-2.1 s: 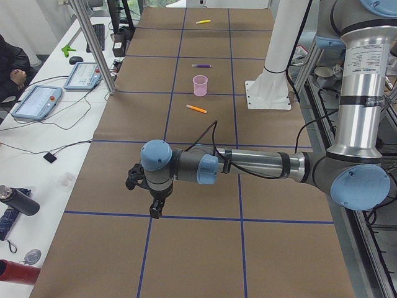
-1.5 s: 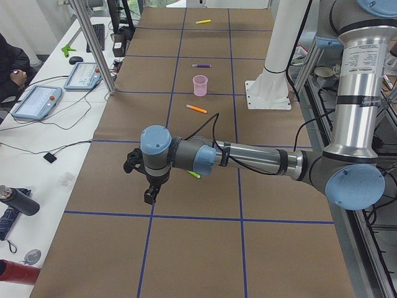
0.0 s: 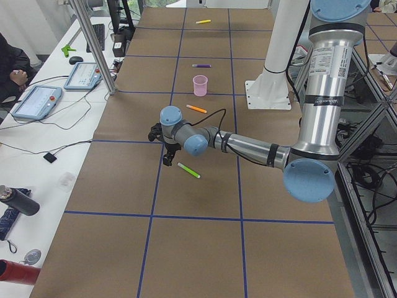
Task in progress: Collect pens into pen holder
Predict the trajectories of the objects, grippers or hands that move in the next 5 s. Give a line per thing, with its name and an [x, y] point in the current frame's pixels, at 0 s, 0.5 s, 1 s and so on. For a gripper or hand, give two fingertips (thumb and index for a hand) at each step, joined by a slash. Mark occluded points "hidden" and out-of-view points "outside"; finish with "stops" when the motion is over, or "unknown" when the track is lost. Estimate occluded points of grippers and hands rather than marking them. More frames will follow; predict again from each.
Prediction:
green pen: [189, 170] [189, 170] [189, 170] [189, 170] [189, 170] [189, 170] [189, 170] [188, 163] [186, 155] [184, 147] [179, 133]
robot's left gripper: [170, 164]/[179, 150] [173, 168]/[181, 154] [174, 170]/[182, 156] [176, 171]/[184, 158] [178, 171]/[185, 160] [181, 172]/[187, 162] [183, 173]/[188, 164] [186, 170]/[187, 168] [187, 167]/[189, 164] [181, 152]/[182, 149] [173, 124]/[174, 122]
robot's right gripper: [200, 4]/outside [200, 6]/[200, 1] [201, 10]/[201, 6] [200, 12]/[199, 7] [200, 13]/[199, 8] [200, 13]/[199, 8] [200, 13]/[199, 8] [199, 13]/[199, 8] [199, 13]/[199, 8] [200, 13]/[199, 9] [200, 17]/[198, 12]

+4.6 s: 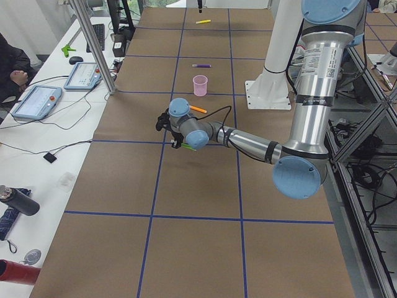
green pen: [184, 145] [178, 130] [173, 115] [167, 99] [167, 98] [167, 98] [167, 98] [167, 97] [168, 95] [176, 85] [183, 76]
robot's left gripper: [179, 146]/[181, 144] [171, 118]/[171, 115] [162, 104]/[163, 101] [162, 99]/[163, 97] [162, 99]/[163, 96] [162, 99]/[163, 96] [162, 99]/[163, 96] [162, 99]/[163, 96] [162, 96]/[163, 94] [166, 86]/[167, 84] [183, 74]/[184, 72]
robot's right gripper: [200, 14]/[199, 9] [200, 17]/[198, 13] [200, 18]/[198, 13] [200, 20]/[197, 15] [199, 21]/[197, 16] [199, 23]/[197, 19] [200, 25]/[197, 21] [199, 24]/[198, 23] [198, 24]/[197, 23] [194, 22]/[193, 21] [190, 19]/[189, 18]

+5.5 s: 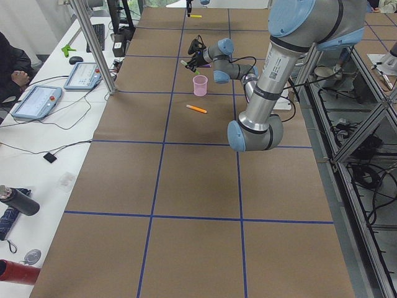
green pen: [190, 67] [193, 71] [195, 74] [197, 76] [199, 79] hidden hidden hidden hidden hidden hidden
hand on the left: [22, 84]/[24, 87] [25, 81]/[28, 83] [27, 78]/[32, 79] outside outside outside outside outside outside outside outside
hand on the right: [20, 72]/[27, 74] [28, 65]/[33, 68] [35, 59]/[38, 63] [34, 62]/[38, 66] [34, 66]/[38, 69] outside outside outside outside outside outside
robot's left gripper: [186, 67]/[187, 65] [184, 71]/[185, 69] [192, 73]/[193, 71] [195, 73]/[196, 71] [193, 74]/[195, 70] [190, 74]/[194, 66] [182, 81]/[187, 69] [178, 87]/[182, 75] [178, 92]/[183, 80] [180, 97]/[185, 86] [186, 104]/[191, 93]
robot's right gripper: [189, 18]/[188, 17] [188, 17]/[188, 16] [188, 16]/[187, 16] [187, 16]/[187, 15] [186, 14]/[186, 14] [180, 7]/[180, 6] outside outside outside outside outside

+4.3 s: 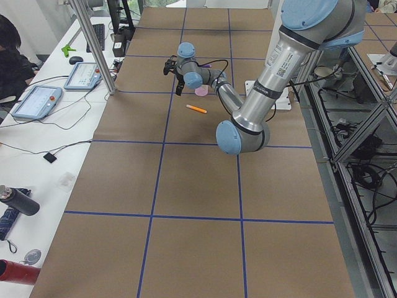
orange pen: [197, 109] [197, 109] [197, 109] [197, 109] [197, 109] [197, 109] [197, 109] [197, 109] [196, 108] [190, 105] [180, 102]
yellow pen: hidden hidden hidden [178, 10] [178, 14] [177, 16] [178, 16] [178, 17] [178, 20] [181, 30] [185, 43]
robot's left gripper: [179, 95]/[184, 83] [184, 102]/[189, 91] [188, 107]/[193, 97] [188, 110]/[193, 100] [189, 111]/[193, 102] [190, 111]/[193, 105] [191, 111]/[194, 106] [192, 111]/[194, 107] [193, 109]/[194, 107] [188, 108]/[189, 106] [177, 103]/[178, 101]
robot's right gripper: outside outside [172, 1]/[172, 0] [172, 6]/[171, 5] [171, 10]/[170, 10] [172, 12]/[171, 11] [172, 12]/[171, 12] [172, 12]/[171, 12] [174, 15]/[173, 15] [173, 21]/[171, 21] [175, 31]/[174, 31]

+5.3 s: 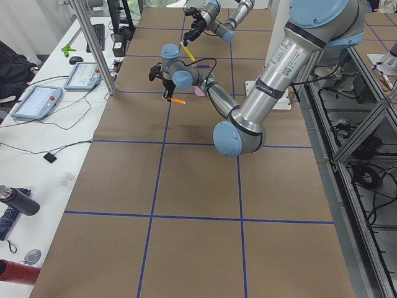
orange pen: [174, 100] [168, 101] [161, 96] [156, 92] [153, 89] [149, 87] [146, 85] [142, 84] [146, 86] [151, 86] [157, 85]
yellow pen: [187, 52] [193, 63] hidden hidden hidden hidden hidden hidden hidden hidden hidden
robot's left gripper: [170, 101]/[171, 99] [163, 102]/[164, 100] [155, 96]/[157, 94] [150, 92]/[151, 90] [147, 89]/[149, 87] [140, 83]/[142, 81] [134, 85]/[135, 83] [137, 85]/[138, 82] [143, 86]/[143, 84] [144, 89]/[145, 87] [152, 86]/[153, 83]
robot's right gripper: [183, 45]/[181, 45] [189, 59]/[187, 59] [193, 67]/[191, 67] [193, 71]/[192, 70] [195, 71]/[190, 69] [196, 63]/[189, 60] [190, 49]/[188, 45] [191, 45]/[193, 40] [192, 54]/[194, 47] [195, 60]/[196, 53] [197, 63]/[197, 56]

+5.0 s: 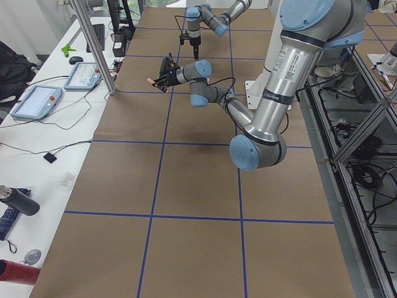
orange pen: [158, 85] [164, 80] [167, 79] [168, 80] [168, 80] [168, 80] [172, 79] [180, 76] [188, 73] [193, 74] [194, 76]
robot's left gripper: [153, 85]/[153, 83] [162, 80]/[163, 77] [164, 79]/[165, 77] [164, 79]/[165, 77] [164, 79]/[165, 77] [165, 80]/[166, 77] [165, 80]/[166, 78] [172, 75]/[172, 73] [185, 71]/[185, 69] [190, 73]/[191, 71] [190, 76]/[191, 74]
robot's right gripper: [197, 63]/[197, 56] [197, 65]/[196, 59] [197, 66]/[197, 61] [198, 68]/[198, 63] [199, 68]/[199, 64] [199, 68]/[199, 66] [199, 67]/[199, 65] [195, 61]/[195, 59] [193, 58]/[193, 57] stops

